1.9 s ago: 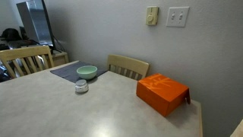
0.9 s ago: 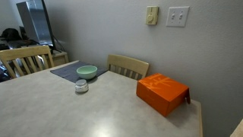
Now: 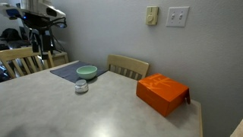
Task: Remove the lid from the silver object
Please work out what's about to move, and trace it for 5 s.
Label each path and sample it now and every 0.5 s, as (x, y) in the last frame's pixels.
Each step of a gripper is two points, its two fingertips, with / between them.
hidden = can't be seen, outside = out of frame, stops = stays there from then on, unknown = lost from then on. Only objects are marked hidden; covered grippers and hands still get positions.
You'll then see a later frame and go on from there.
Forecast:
gripper: (45, 59)/(37, 52) (62, 57)/(52, 53) (70, 69)/(58, 65) (75, 66)/(63, 62) (79, 70)/(68, 67) (80, 77)/(69, 75) (79, 81)/(69, 79) (84, 78)/(74, 76) (86, 78)/(75, 75) (85, 83)/(75, 80) (86, 83)/(76, 80)

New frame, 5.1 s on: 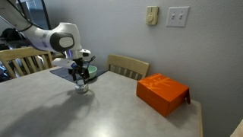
round silver lid: (81, 82) (81, 82) (81, 82) (81, 82) (81, 82) (79, 79) (81, 71) (91, 70) (93, 82) (94, 89) (96, 89)
gripper: (86, 83)/(76, 80) (85, 84)/(75, 81) (86, 84)/(76, 82) (85, 85)/(77, 83) (85, 85)/(77, 83) (84, 80)/(76, 79) (86, 71)/(79, 69) (96, 71)/(89, 68) (96, 85)/(91, 81) (97, 92)/(91, 89) (100, 91)/(94, 88)

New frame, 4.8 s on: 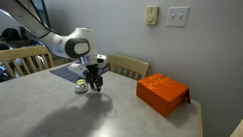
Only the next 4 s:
gripper: (99, 91)/(93, 88) (100, 92)/(94, 88) (100, 92)/(94, 89) (101, 93)/(95, 90) (101, 93)/(95, 90) (101, 93)/(94, 90) (100, 92)/(92, 87) (93, 79)/(85, 75) (82, 70)/(74, 65)

